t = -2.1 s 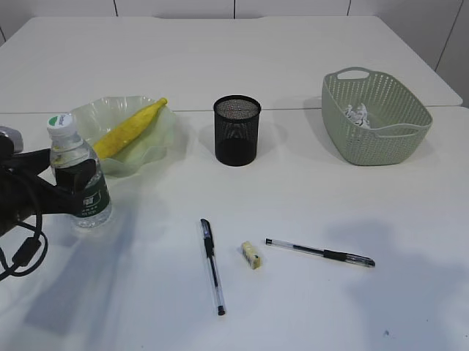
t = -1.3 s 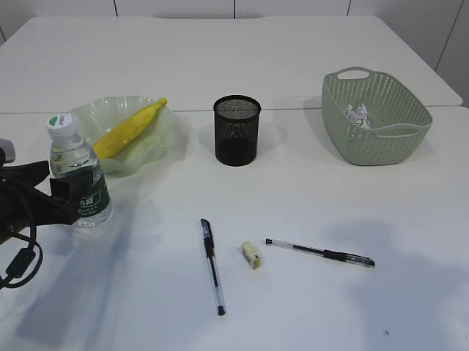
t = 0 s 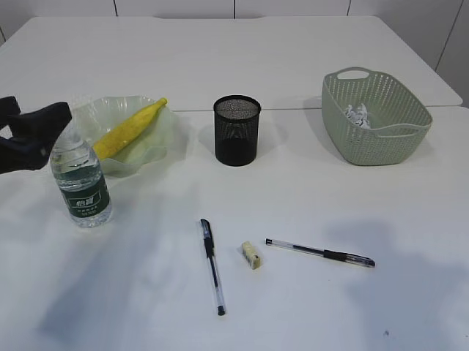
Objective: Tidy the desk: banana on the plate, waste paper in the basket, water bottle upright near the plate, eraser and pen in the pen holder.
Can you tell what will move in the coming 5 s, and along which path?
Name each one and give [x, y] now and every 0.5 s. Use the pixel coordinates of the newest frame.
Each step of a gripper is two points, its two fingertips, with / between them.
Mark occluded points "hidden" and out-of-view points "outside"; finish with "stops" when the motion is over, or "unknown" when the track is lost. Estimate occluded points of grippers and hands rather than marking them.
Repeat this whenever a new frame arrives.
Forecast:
robot's left gripper: [20, 107]/[63, 111] outside/[20, 87] outside outside outside outside outside outside outside stops
robot's right gripper: outside outside outside [453, 155]/outside [428, 125]/[444, 124] [411, 119]/[426, 118] [399, 91]/[414, 92] [427, 90]/[443, 85] [459, 68]/outside [417, 101]/[431, 88] [388, 158]/[402, 148]

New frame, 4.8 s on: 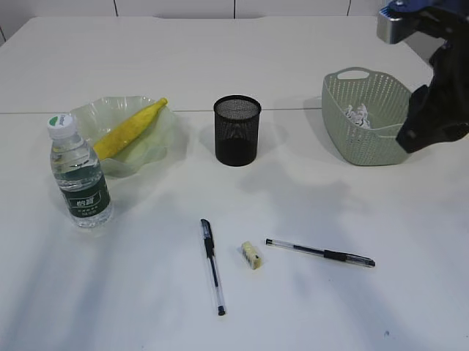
robot's right gripper: [404, 145]/[418, 134] [349, 175]/[361, 164] [300, 188]/[313, 180] [257, 226]/[271, 217] [254, 237]/[268, 228] [249, 241]/[263, 233] stops

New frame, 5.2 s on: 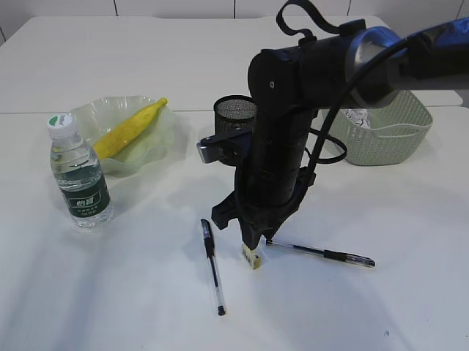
robot's right gripper: [250, 243]/[264, 236] [250, 243]/[264, 236] [250, 244]/[264, 236] [250, 244]/[264, 236] [250, 244]/[264, 236] [251, 244]/[264, 236] [251, 244]/[264, 236] [251, 244]/[264, 236] [240, 236]/[254, 229] [239, 243]/[253, 236] [239, 256]/[253, 249]

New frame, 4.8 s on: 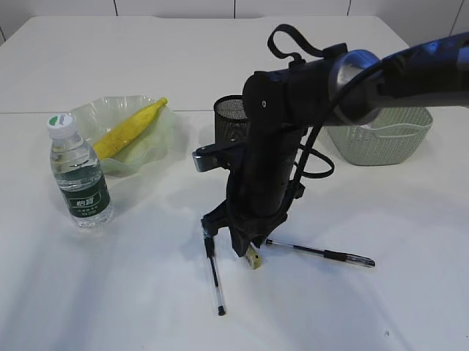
robot's right gripper: [239, 250]/[253, 243] [239, 255]/[252, 248] [241, 254]/[254, 247] [243, 253]/[257, 245] [242, 250]/[255, 243] [242, 252]/[255, 245] [244, 252]/[258, 244] [248, 256]/[261, 249] [246, 257]/[260, 249] stops

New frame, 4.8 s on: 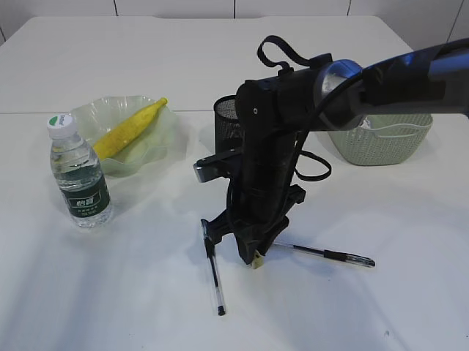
small yellow eraser: [254, 255] [254, 255] [252, 252] [243, 233] [231, 205] [211, 153] [215, 130] [226, 114] [236, 98] [239, 100] [241, 104]
robot's right gripper: [246, 258]/[258, 252] [246, 258]/[258, 252] [249, 260]/[255, 257] [246, 251]/[251, 249] [226, 210]/[231, 208] [205, 156]/[210, 154] [204, 104]/[209, 103] [234, 71]/[239, 70] [234, 90]/[239, 89] [239, 95]/[243, 94] [241, 101]/[246, 99]

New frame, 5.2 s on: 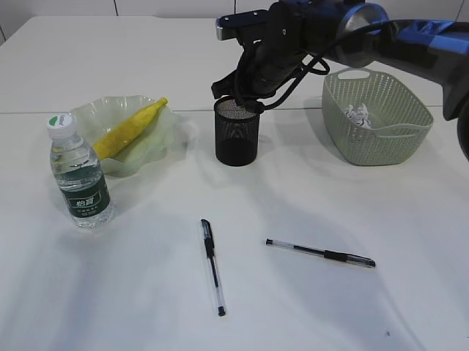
small yellow eraser: [241, 105] [241, 105] [241, 105] [232, 150] stops
robot's right gripper: [241, 100]/[246, 99] [242, 100]/[247, 99] [241, 100]/[248, 98] [239, 100]/[251, 97] [234, 73]/[248, 70] [238, 54]/[254, 53] [220, 50]/[235, 52] [218, 15]/[235, 18] outside outside [266, 48]/[285, 44]

